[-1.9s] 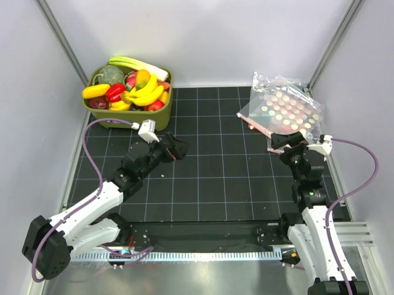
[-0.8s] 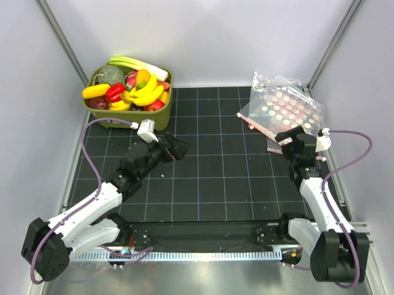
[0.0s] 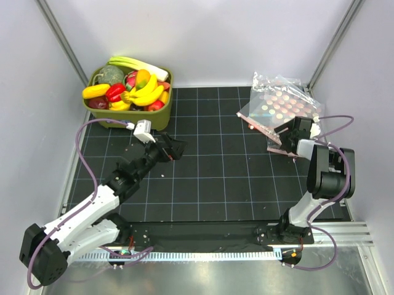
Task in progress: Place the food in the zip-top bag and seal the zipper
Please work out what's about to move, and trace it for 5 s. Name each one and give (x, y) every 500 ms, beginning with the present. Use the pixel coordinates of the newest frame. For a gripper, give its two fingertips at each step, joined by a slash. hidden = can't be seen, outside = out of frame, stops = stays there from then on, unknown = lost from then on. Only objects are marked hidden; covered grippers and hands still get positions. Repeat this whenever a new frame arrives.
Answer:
clear zip-top bag with pink dots: (279, 112) (269, 109) (259, 114) (245, 126) (236, 128) (231, 131) (223, 137) (220, 138) stops
robot's left gripper: (170, 143)/(186, 141) (172, 144)/(188, 142) (173, 143)/(190, 141) (184, 140)/(201, 140) (202, 148)/(219, 160) (203, 146)/(216, 159) (204, 147)/(218, 162) (204, 148)/(216, 161) (203, 147)/(215, 160) (204, 148)/(211, 156) (211, 154)/(211, 154)
robot's right gripper: (276, 131)/(283, 143) (277, 131)/(277, 132) (258, 124)/(259, 125) (256, 138)/(256, 138) (246, 136)/(246, 136) (243, 137)/(243, 137) (233, 139)/(233, 140) (230, 141)/(230, 141) (228, 142)/(228, 142) stops

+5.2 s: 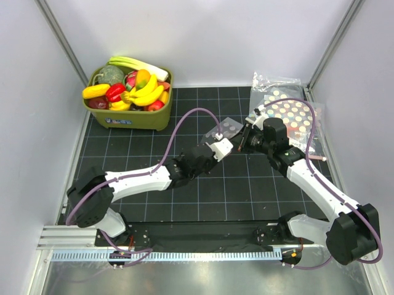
clear zip-top bag with pink dots: (219, 138) (219, 138) (219, 137) (218, 138) (220, 140) (218, 145) (219, 147) (222, 147) (225, 146) stops
robot's left gripper: (214, 156)/(214, 156) (215, 156)/(215, 156) (211, 151)/(215, 156) (210, 150)/(218, 159) (205, 148)/(215, 159) (207, 148)/(215, 160) (191, 141)/(209, 156) (186, 141)/(205, 149) (188, 147)/(206, 152) (198, 153)/(215, 156) (204, 153)/(220, 155)
robot's right gripper: (225, 143)/(226, 143) (226, 142)/(227, 143) (225, 143)/(226, 143) (224, 143)/(225, 143) (227, 141)/(228, 141) (230, 139)/(231, 139) (225, 140)/(238, 146) (232, 161)/(243, 170) (224, 167)/(234, 177) (219, 165)/(227, 175) (219, 167)/(226, 177)

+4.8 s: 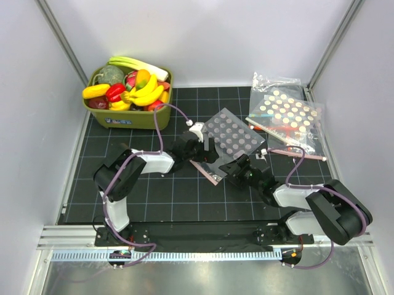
clear zip-top bag with pink dots: (226, 146) (226, 146) (226, 141) (244, 144) (258, 151) (258, 155) (252, 156) (251, 157) (249, 157) (247, 158) (246, 157)
robot's left gripper: (202, 153)/(218, 156) (205, 153)/(220, 155) (198, 150)/(215, 154) (185, 141)/(204, 145) (189, 136)/(207, 147) (202, 147)/(216, 166) (206, 150)/(217, 170) (208, 152)/(218, 171) (210, 155)/(216, 169) stops
robot's right gripper: (220, 167)/(228, 177) (217, 168)/(221, 174) (217, 158)/(217, 159) (238, 147)/(238, 147) (242, 133)/(242, 133) (236, 141)/(236, 141) (231, 148)/(231, 148) (229, 149)/(229, 149) (226, 150)/(226, 150) (224, 152)/(224, 152) (221, 153)/(221, 153)

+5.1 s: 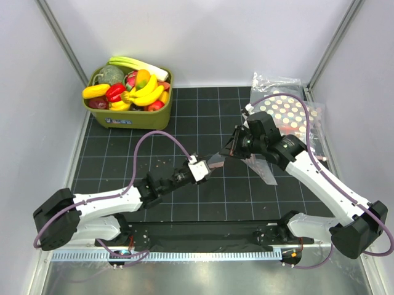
clear zip-top bag with pink dots: (246, 157) (243, 155) (243, 154) (243, 151) (247, 155) (247, 155) (245, 157) (243, 158) (245, 157) (225, 144) (222, 137)
robot's left gripper: (210, 156)/(216, 167) (210, 156)/(215, 164) (210, 155)/(219, 170) (210, 155)/(219, 170) (213, 159)/(220, 174) (211, 156)/(218, 169) (210, 155)/(218, 167) (212, 153)/(218, 162) (217, 152)/(217, 152) (208, 139)/(208, 139) (200, 138)/(200, 138)
robot's right gripper: (221, 153)/(221, 153) (217, 156)/(217, 156) (219, 155)/(220, 155) (227, 154)/(227, 154) (226, 154)/(226, 154) (225, 155)/(225, 155) (224, 155)/(224, 155) (224, 155)/(224, 155) (226, 152)/(228, 153) (237, 141)/(245, 143) (225, 147)/(237, 142)

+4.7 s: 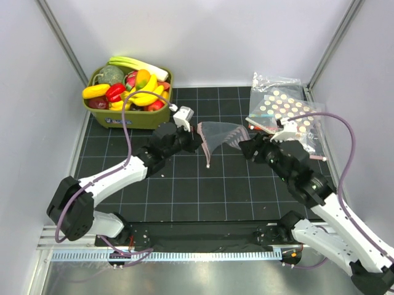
clear zip-top bag with pink dots: (222, 138) (223, 136) (225, 136) (227, 139) (224, 141) (222, 142) (220, 143) (221, 142) (221, 143) (219, 145) (219, 151)
robot's left gripper: (204, 138)/(204, 138) (201, 139)/(201, 139) (201, 140)/(201, 140) (201, 140)/(201, 140) (201, 141)/(201, 141) (201, 142)/(201, 142) (201, 145)/(201, 145) (201, 145)/(201, 145) (200, 142)/(200, 142) (198, 145)/(202, 145) (201, 147)/(207, 148)
robot's right gripper: (240, 142)/(253, 143) (210, 156)/(220, 151) (205, 157)/(212, 153) (203, 153)/(209, 149) (204, 153)/(209, 150) (213, 146)/(213, 146) (208, 146)/(212, 145) (209, 143)/(209, 143) (226, 136)/(227, 136) (215, 144)/(215, 144) (207, 149)/(208, 149)

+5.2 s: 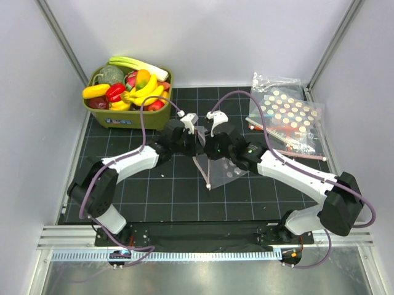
clear zip-top bag with pink dots: (220, 155) (219, 154) (218, 146) (218, 150) (219, 151) (221, 152) (230, 146) (239, 140) (243, 138) stops
robot's left gripper: (204, 150)/(204, 150) (204, 148)/(204, 148) (204, 148)/(204, 148) (204, 148)/(204, 148) (204, 148)/(204, 148) (204, 148)/(204, 148) (207, 151)/(207, 151) (217, 151)/(218, 151) (204, 147)/(213, 150) (191, 142)/(208, 149) (161, 139)/(182, 138)
robot's right gripper: (205, 150)/(209, 149) (207, 150)/(219, 146) (217, 147)/(233, 145) (217, 144)/(234, 141) (200, 158)/(214, 151) (204, 155)/(213, 150) (232, 139)/(232, 138) (251, 133)/(253, 133) (247, 135)/(247, 135) (237, 139)/(238, 139) (243, 136)/(243, 136)

